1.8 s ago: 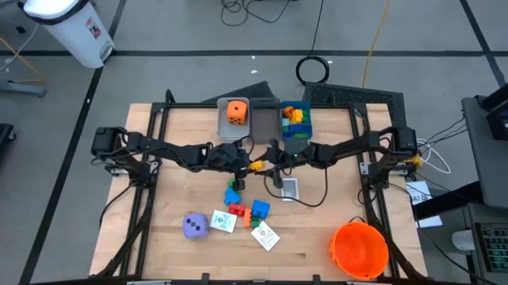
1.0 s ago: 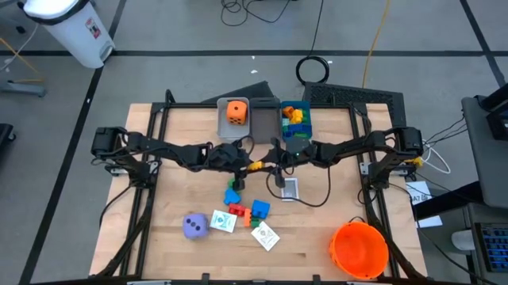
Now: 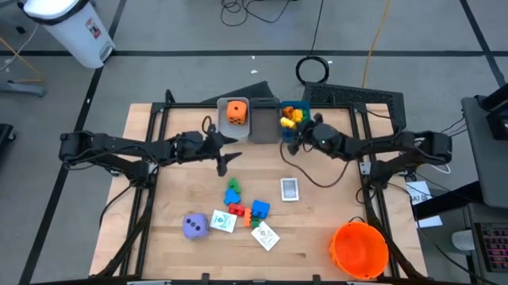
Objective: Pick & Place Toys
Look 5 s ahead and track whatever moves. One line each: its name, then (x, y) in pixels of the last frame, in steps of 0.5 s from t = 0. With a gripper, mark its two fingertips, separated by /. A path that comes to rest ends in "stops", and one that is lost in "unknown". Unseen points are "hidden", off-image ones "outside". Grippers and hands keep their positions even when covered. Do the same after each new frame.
green toy block: (234, 185) (234, 185) (234, 185) (234, 185) (235, 186) (238, 184) (241, 180) (246, 184) stops
light blue toy block: (232, 196) (232, 196) (232, 196) (232, 196) (232, 197) (235, 194) (239, 191) (240, 197) stops
robot's left gripper: (238, 141)/(242, 152) (239, 140)/(242, 152) (239, 140)/(242, 152) (240, 157)/(240, 169) (234, 178)/(232, 191) (245, 165)/(246, 178) (242, 165)/(243, 177) (245, 171)/(245, 180) (250, 169)/(250, 180) (247, 175)/(246, 188) (251, 174)/(250, 187)
robot's right gripper: (286, 127)/(289, 123) (289, 119)/(294, 115) (282, 124)/(291, 116) (279, 133)/(285, 123) stops

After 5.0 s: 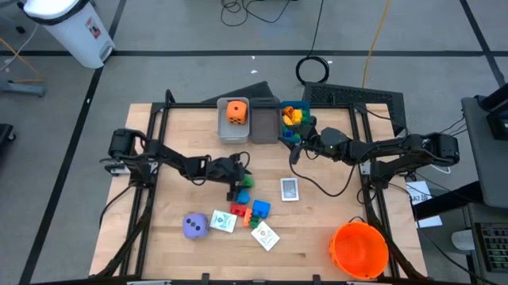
green toy block: (246, 181) (244, 176) (242, 170) (241, 167) (247, 168) (256, 172) (263, 170) (272, 153) (281, 137) (293, 119) (298, 114)
robot's left gripper: (251, 174)/(250, 187) (247, 156)/(250, 167) (237, 160)/(241, 171) (240, 163)/(243, 174) (245, 163)/(246, 171) (257, 172)/(258, 181) (258, 173)/(259, 182) (258, 173)/(259, 182) (252, 163)/(254, 175) stops
robot's right gripper: (279, 137)/(284, 126) (279, 137)/(284, 127) (279, 137)/(284, 127) (279, 137)/(284, 127) (278, 138)/(284, 128) (271, 174)/(270, 158) (262, 184)/(259, 169) (260, 181)/(258, 173) (270, 163)/(271, 155) (293, 121)/(299, 117) (296, 117)/(304, 112)

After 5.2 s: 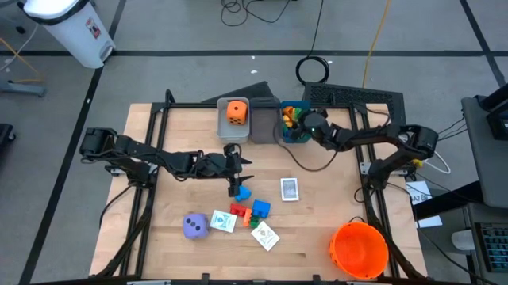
light blue toy block: (242, 193) (242, 193) (244, 188) (246, 183) (247, 180) (248, 181) (250, 179) (249, 175) (248, 171) (247, 168) (245, 166)
robot's left gripper: (252, 163)/(253, 175) (251, 165)/(252, 177) (242, 188)/(238, 200) (251, 182)/(249, 193) (251, 172)/(252, 184) (247, 170)/(247, 186) (250, 173)/(249, 188) (248, 168)/(250, 183) (248, 167)/(250, 180) (250, 162)/(252, 176) (247, 156)/(250, 169)
robot's right gripper: (291, 118)/(300, 112) (275, 138)/(281, 126) (273, 150)/(277, 136) (273, 150)/(277, 136) (273, 150)/(277, 137) (273, 150)/(277, 137) (273, 150)/(277, 137) (273, 150)/(277, 137) (273, 150)/(277, 137) (272, 153)/(275, 141) (261, 163)/(263, 151)

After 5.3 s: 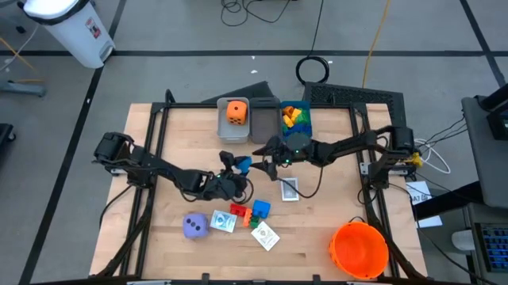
light blue toy block: (244, 165) (247, 165) (247, 165) (248, 163) (249, 159) (276, 129) (287, 113) (286, 109) stops
robot's left gripper: (246, 156)/(249, 169) (249, 157)/(252, 170) (249, 158)/(252, 170) (250, 158)/(253, 170) (249, 161)/(254, 179) (243, 150)/(249, 169) (242, 146)/(248, 163) (242, 146)/(249, 163) (241, 147)/(248, 164) (243, 191)/(239, 210) (241, 198)/(237, 215)
robot's right gripper: (250, 165)/(252, 155) (248, 168)/(248, 157) (246, 166)/(248, 155) (247, 164)/(248, 158) (250, 159)/(251, 154) (274, 134)/(278, 130) (287, 113)/(292, 110) (286, 112)/(294, 108) (282, 115)/(291, 108) (279, 123)/(288, 114) (279, 124)/(288, 115)

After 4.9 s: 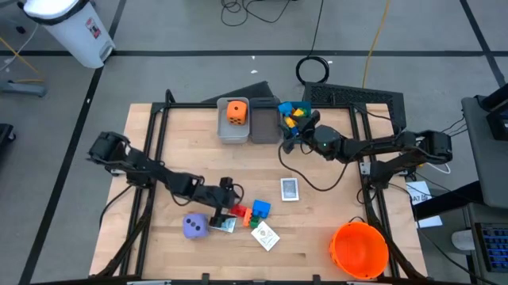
red toy block: (238, 209) (239, 205) (246, 186) (251, 168) (251, 157) (250, 157) (249, 157) (251, 159) (254, 162) (256, 165) (258, 162)
robot's left gripper: (241, 199)/(237, 216) (242, 196)/(240, 212) (241, 191)/(241, 200) (254, 160)/(255, 169) (252, 151)/(254, 159) (250, 149)/(252, 157) (248, 148)/(251, 156) (253, 155)/(256, 164) (255, 158)/(258, 168) stops
robot's right gripper: (279, 124)/(288, 115) (279, 124)/(288, 116) (279, 124)/(288, 116) (274, 136)/(280, 127) (266, 154)/(269, 143) (255, 161)/(256, 149) (257, 166)/(256, 151) (257, 170)/(257, 155) stops

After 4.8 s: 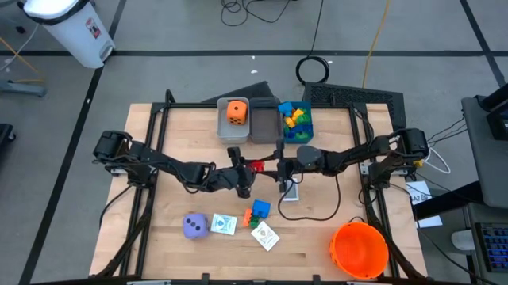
red toy block: (256, 166) (261, 157) (284, 129) (296, 110) stops
blue square toy block: (260, 209) (260, 209) (260, 209) (260, 209) (260, 209) (260, 209) (260, 209) (261, 207) (262, 204) (263, 201) (266, 190)
robot's left gripper: (256, 160)/(259, 169) (253, 154)/(259, 170) (244, 145)/(252, 164) (237, 141)/(243, 159) (237, 141)/(243, 158) (237, 141)/(243, 158) (242, 159)/(243, 176) (247, 161)/(248, 179) (249, 167)/(248, 185) stops
robot's right gripper: (258, 170)/(258, 160) (262, 161)/(263, 152) (284, 135)/(289, 127) (295, 114)/(302, 110) (292, 116)/(301, 110) (283, 122)/(293, 112) (271, 167)/(272, 152) (259, 203)/(259, 186) (260, 216)/(259, 200) (260, 210)/(260, 196) (266, 203)/(267, 189)

